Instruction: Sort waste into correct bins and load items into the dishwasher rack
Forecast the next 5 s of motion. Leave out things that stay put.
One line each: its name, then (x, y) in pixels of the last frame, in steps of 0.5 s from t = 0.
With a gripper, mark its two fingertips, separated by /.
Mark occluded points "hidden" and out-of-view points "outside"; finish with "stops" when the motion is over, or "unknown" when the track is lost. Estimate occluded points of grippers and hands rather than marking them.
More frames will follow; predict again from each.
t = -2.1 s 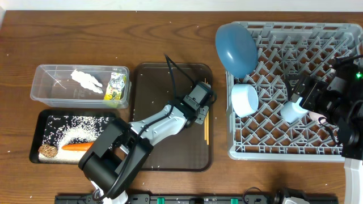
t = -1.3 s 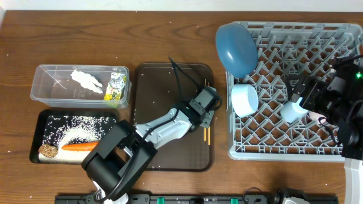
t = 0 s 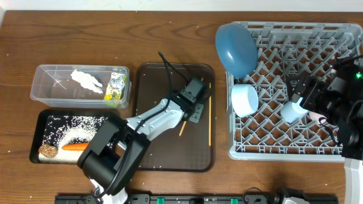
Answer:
wooden chopstick one: (191, 107) (186, 95) (190, 106) (195, 108) (195, 108) (195, 108) (193, 108) (213, 91) (252, 76) (265, 97) (261, 95)
left gripper: (187, 110)/(196, 116) (181, 102)/(188, 105) (176, 106)/(187, 111) (149, 102)/(167, 105) (114, 102)/(136, 100) (111, 107)/(133, 104) stops
right gripper: (289, 99)/(288, 78) (289, 99)/(288, 78) (271, 105)/(265, 85) (241, 108)/(235, 89) (199, 114)/(202, 103) (188, 111)/(201, 113) (190, 105)/(197, 107) (213, 95)/(217, 95) (252, 83)/(256, 82) (264, 86)/(268, 85) (227, 99)/(243, 98)

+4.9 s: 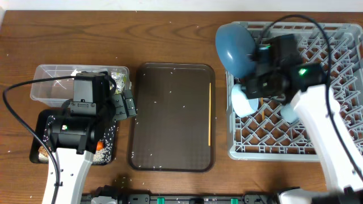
wooden chopstick two: (210, 114) (210, 114) (210, 114) (210, 114) (210, 114) (205, 114) (204, 102) (218, 81) (277, 78) (273, 90) (271, 96)
right gripper: (247, 92)/(262, 91) (199, 109)/(216, 109) (201, 111)/(217, 111) (201, 111)/(216, 111) (201, 110)/(215, 110) (201, 110)/(209, 110) (203, 101)/(208, 101) (218, 86)/(222, 85) (275, 77)/(280, 77) (270, 80)/(279, 79) (270, 89)/(282, 83)

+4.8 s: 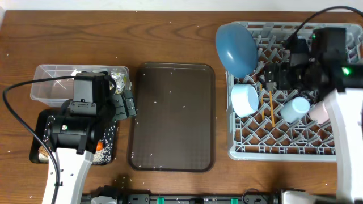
left gripper: (111, 107)/(133, 104) (111, 107)/(133, 104) (111, 107)/(133, 104) (111, 107)/(133, 104) (111, 107)/(133, 104) (111, 107)/(133, 104) (96, 112)/(127, 106) (80, 117)/(121, 108) (74, 119)/(118, 110) (82, 117)/(121, 111) (90, 116)/(125, 112)
right gripper: (267, 79)/(283, 78) (278, 109)/(279, 91) (273, 116)/(289, 105) (261, 119)/(294, 113) (257, 122)/(293, 113) stops

